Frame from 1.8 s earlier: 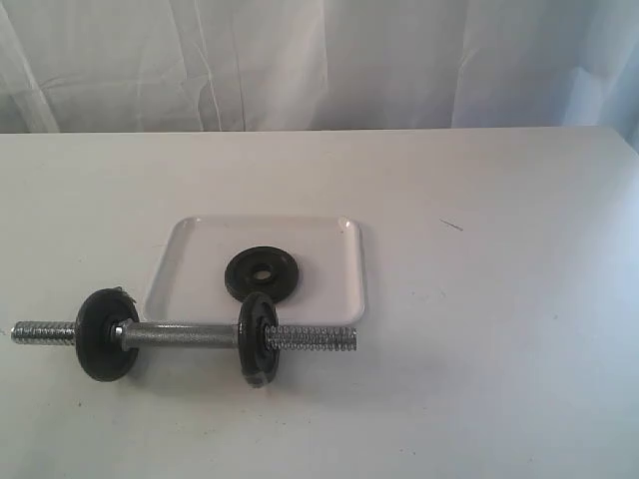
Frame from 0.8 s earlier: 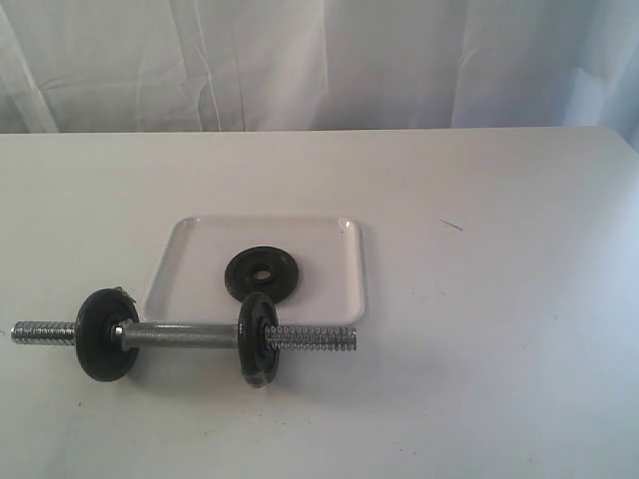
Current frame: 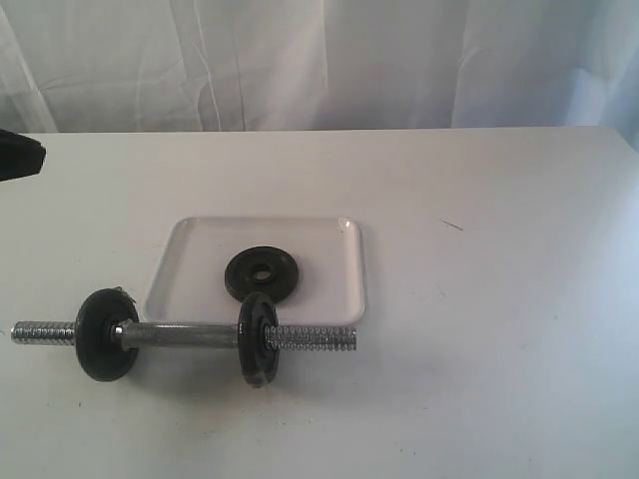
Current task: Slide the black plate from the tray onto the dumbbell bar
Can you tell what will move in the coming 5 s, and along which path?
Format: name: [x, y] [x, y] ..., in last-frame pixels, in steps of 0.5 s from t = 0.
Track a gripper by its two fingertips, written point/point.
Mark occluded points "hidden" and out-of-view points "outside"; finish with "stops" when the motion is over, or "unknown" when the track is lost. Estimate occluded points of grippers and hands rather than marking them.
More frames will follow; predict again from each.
dumbbell bar with weights: [184, 336] [184, 336] [184, 336] [184, 336] [183, 337] [182, 338] [183, 337] [187, 325] [193, 295] [113, 268] [87, 257]
robot's left gripper: [33, 159]/[36, 161] [117, 206]/[127, 234] [167, 273]/[173, 328] [164, 309]/[163, 366] [181, 312]/[180, 364] [223, 337]/[217, 391] [220, 345]/[219, 376] [226, 324]/[228, 354] [224, 279]/[230, 309] [143, 246]/[157, 269] [128, 238]/[144, 259]

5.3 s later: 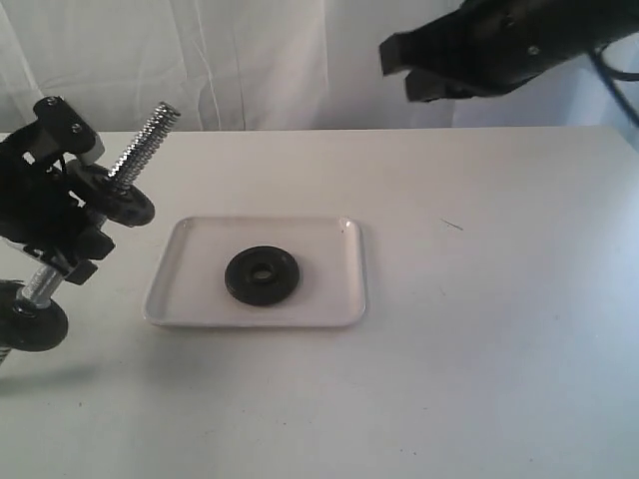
black weight plate: [262, 275] [262, 275] [262, 275] [262, 275] [262, 275] [262, 275] [262, 275] [262, 275] [266, 278] [272, 282] [275, 273]
robot's right gripper: [404, 98]/[409, 98] [255, 218]/[313, 202] [224, 216]/[278, 202] [209, 217]/[288, 206] [212, 248]/[284, 223] [209, 271]/[273, 232] [228, 298]/[286, 254] [227, 296]/[285, 253] [234, 300]/[293, 257] [248, 311]/[304, 272] [234, 294]/[297, 262]

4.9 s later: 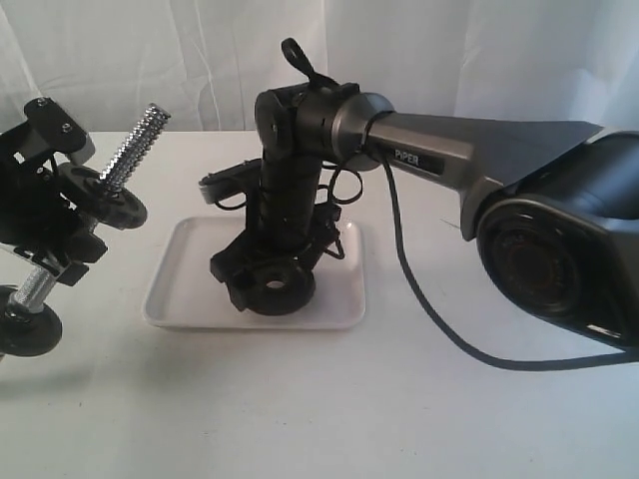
dumbbell bar with weights: [65, 253] [65, 255] [65, 257] [68, 260] [74, 262] [82, 263] [87, 264] [91, 265] stops
black weight plate: [277, 285] [267, 224] [253, 152] [220, 113] [191, 118] [194, 120] [196, 122] [188, 131] [175, 166] [175, 166] [164, 182]
robot's left gripper: [85, 231]/[104, 248] [85, 233]/[104, 250] [85, 235]/[104, 252] [85, 239]/[105, 257] [98, 241]/[115, 260] [108, 243]/[124, 262] [115, 243]/[130, 262] [121, 244]/[135, 263] [124, 248]/[136, 268] stops
robot's right gripper: [240, 306]/[302, 272] [235, 233]/[300, 241] [221, 119]/[268, 170] [197, 38]/[248, 104] [149, 76]/[212, 132] [151, 81]/[215, 135] [153, 85]/[218, 137] [140, 97]/[208, 146] [126, 142]/[201, 174] stops

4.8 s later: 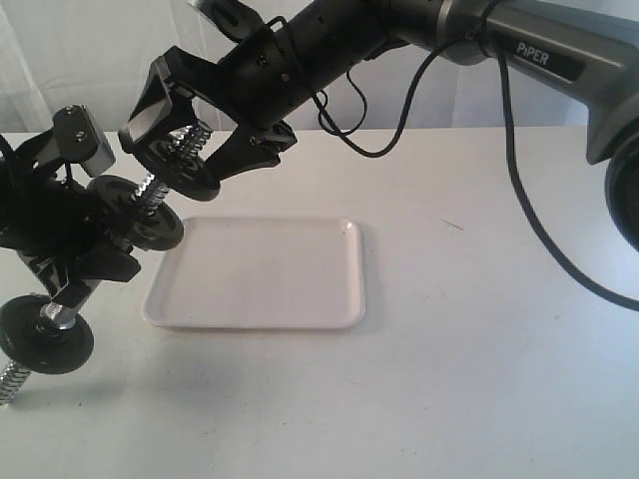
dumbbell bar with weights: [94, 268] [93, 270] [93, 270] [90, 271] [90, 275] [130, 278] [155, 297] [215, 345] [216, 359] stops
black weight plate: [175, 166] [148, 207] [148, 207] [144, 204] [143, 208] [196, 219] [227, 253] [299, 329] [307, 356] [307, 363] [310, 364]
robot's left gripper: [124, 248]/[136, 268] [123, 252]/[134, 273] [122, 252]/[134, 273] [115, 244]/[137, 256] [113, 249]/[136, 256] [164, 263]/[177, 279] [199, 285]/[202, 307] [258, 340]/[255, 371] [264, 361]/[263, 390] [263, 366]/[262, 395] [263, 367]/[262, 395]
robot's right gripper: [126, 142]/[201, 174] [116, 130]/[199, 168] [152, 77]/[229, 114] [212, 37]/[292, 64] [218, 42]/[297, 66] [253, 43]/[333, 49] [264, 49]/[344, 49] [266, 44]/[347, 43] [266, 21]/[350, 21] stops

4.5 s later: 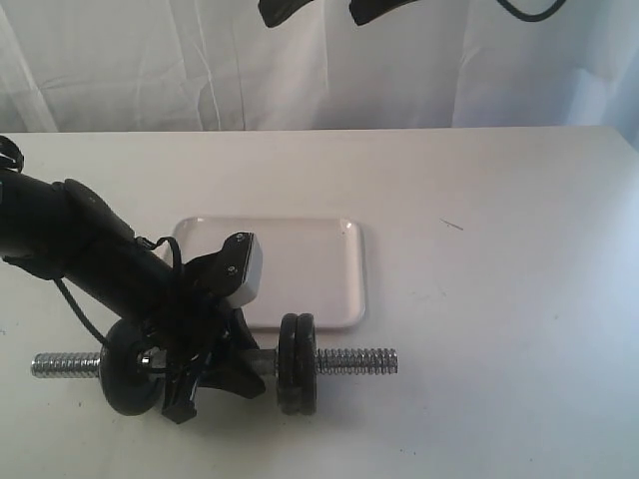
dumbbell bar with weights: [214, 363] [215, 364] [216, 364] [217, 363] [218, 352] [220, 338] [221, 333] stops
black weight plate: [307, 363] [310, 364] [314, 364] [318, 363] [317, 352] [314, 337] [312, 332] stops
robot's left gripper: [263, 366]/[262, 395] [263, 367]/[262, 395] [284, 347]/[284, 377] [283, 342]/[283, 356] [267, 265]/[270, 275] [120, 95]/[124, 96] outside outside outside outside outside
robot's right gripper: [266, 20]/[351, 22] [266, 20]/[351, 22] [266, 20]/[351, 22] [266, 20]/[351, 22] [288, 11]/[351, 13] outside [553, 85]/[554, 85] [578, 303]/[578, 303] [630, 303]/[630, 303] outside outside

